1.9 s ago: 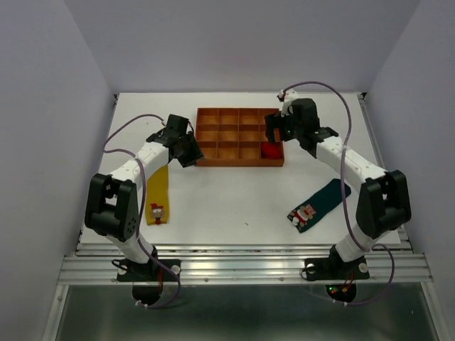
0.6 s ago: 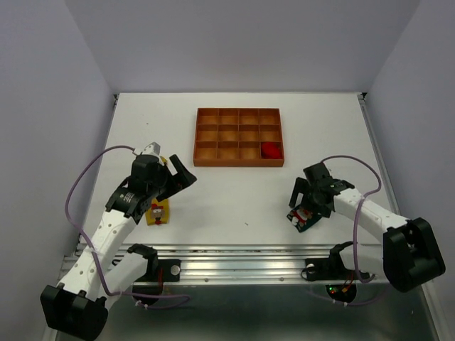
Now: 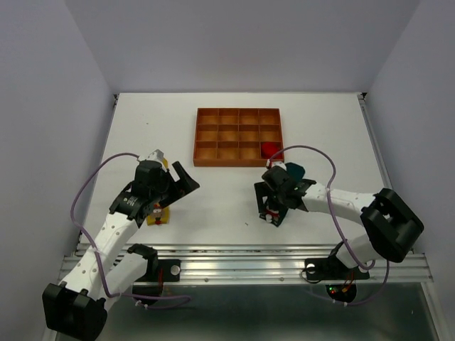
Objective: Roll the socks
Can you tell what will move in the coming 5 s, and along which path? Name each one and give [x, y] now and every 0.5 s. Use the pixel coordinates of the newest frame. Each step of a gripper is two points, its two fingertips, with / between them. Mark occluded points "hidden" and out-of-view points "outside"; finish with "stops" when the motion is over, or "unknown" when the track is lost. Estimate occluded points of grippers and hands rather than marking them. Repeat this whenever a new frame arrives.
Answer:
dark green Christmas sock: [282, 194] [252, 202] [252, 204] [252, 205] [252, 204] [250, 203] [250, 202] [251, 202] [253, 201] stops
robot's left gripper: [180, 195]/[198, 185] [187, 198]/[205, 188] [191, 200]/[209, 190] [191, 201]/[209, 191] [191, 202]/[209, 192] [193, 204]/[212, 194] [199, 212]/[217, 204] [207, 214]/[225, 208] [214, 211]/[230, 207] [225, 205]/[236, 202] [227, 204]/[238, 201]
robot's right gripper: [257, 208]/[279, 204] [230, 219]/[250, 212] [229, 238]/[245, 219] [242, 242]/[252, 228] [244, 238]/[247, 234] [242, 233]/[243, 233] [235, 227]/[235, 227] [234, 227]/[235, 227] [233, 223]/[234, 223] [235, 224]/[236, 224] [237, 221]/[237, 221]

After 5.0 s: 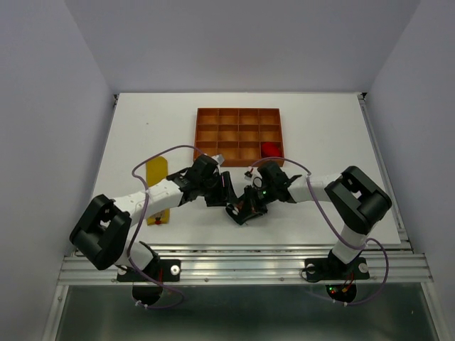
robot's left gripper: [227, 204]/[238, 201] [224, 207]/[236, 205] [233, 208]/[234, 208] [230, 211]/[230, 211] [226, 216]/[226, 216] [227, 211]/[227, 211] [226, 206]/[226, 206] stops
robot's right gripper: [237, 221]/[237, 221] [238, 222]/[238, 222] [238, 221]/[238, 221] [240, 222]/[240, 222] [238, 228]/[238, 228] [236, 226]/[237, 227] [236, 218]/[244, 216] [231, 227]/[237, 222] [225, 224]/[230, 219] [228, 218]/[234, 214] [230, 216]/[237, 212]

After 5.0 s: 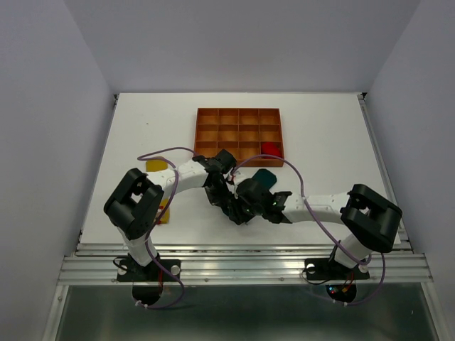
dark green Christmas sock: [250, 195] [249, 193] [247, 191] [244, 197] [242, 203] [243, 208] [246, 208] [248, 207] stops
robot's left gripper: [225, 206]/[225, 206] [217, 206]/[227, 202] [196, 194]/[206, 188] [186, 196]/[196, 189] [195, 204]/[206, 197] [207, 211]/[219, 206] [217, 217]/[229, 213] [220, 221]/[230, 217] [225, 218]/[232, 216] stops
robot's right gripper: [230, 216]/[236, 212] [230, 217]/[237, 212] [226, 215]/[233, 210] [230, 211]/[230, 211] [227, 223]/[227, 223] [231, 229]/[231, 229] [233, 227]/[233, 227] [235, 225]/[235, 225] [236, 226]/[236, 226] [237, 224]/[238, 224] [230, 225]/[236, 221]

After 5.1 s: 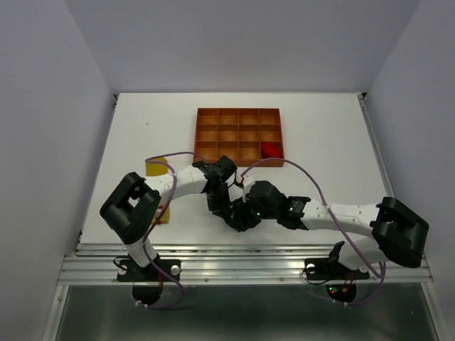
robot's left gripper: [226, 217]/[228, 217] [225, 218]/[227, 218] [225, 219]/[227, 218] [224, 218]/[229, 216] [216, 209]/[225, 206] [221, 209]/[229, 206] [223, 211]/[232, 209] [225, 212]/[234, 210] [233, 209]/[234, 209] [231, 208]/[231, 208] [223, 211]/[223, 211]
robot's right gripper: [229, 226]/[236, 221] [230, 229]/[237, 222] [231, 227]/[234, 224] [233, 226]/[233, 226] [233, 224]/[233, 224] [237, 220]/[237, 220] [241, 217]/[241, 217] [241, 217]/[241, 217] [240, 216]/[240, 216] [240, 212]/[246, 213] [235, 215]/[241, 210]

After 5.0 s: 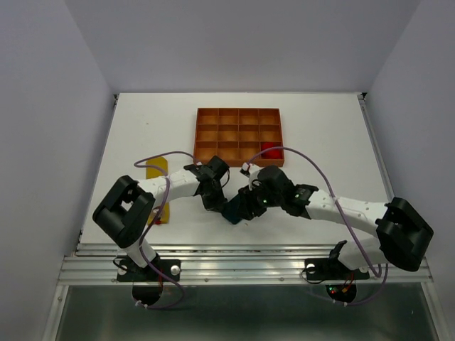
robot's right gripper: [235, 215]/[241, 211] [225, 227]/[231, 221] [222, 225]/[228, 219] [220, 221]/[225, 216] [223, 226]/[229, 221] [226, 223]/[232, 218] [228, 221]/[236, 214] [232, 218]/[241, 211] [235, 217]/[240, 213] [233, 221]/[235, 219] [233, 222]/[234, 221]

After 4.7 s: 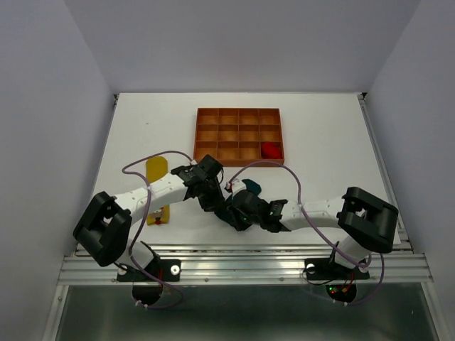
robot's right gripper: [230, 224]/[232, 222] [233, 224]/[235, 224] [234, 224]/[236, 225] [234, 224]/[236, 225] [234, 223]/[236, 224] [234, 213]/[243, 214] [234, 217]/[244, 208] [226, 225]/[236, 214] stops

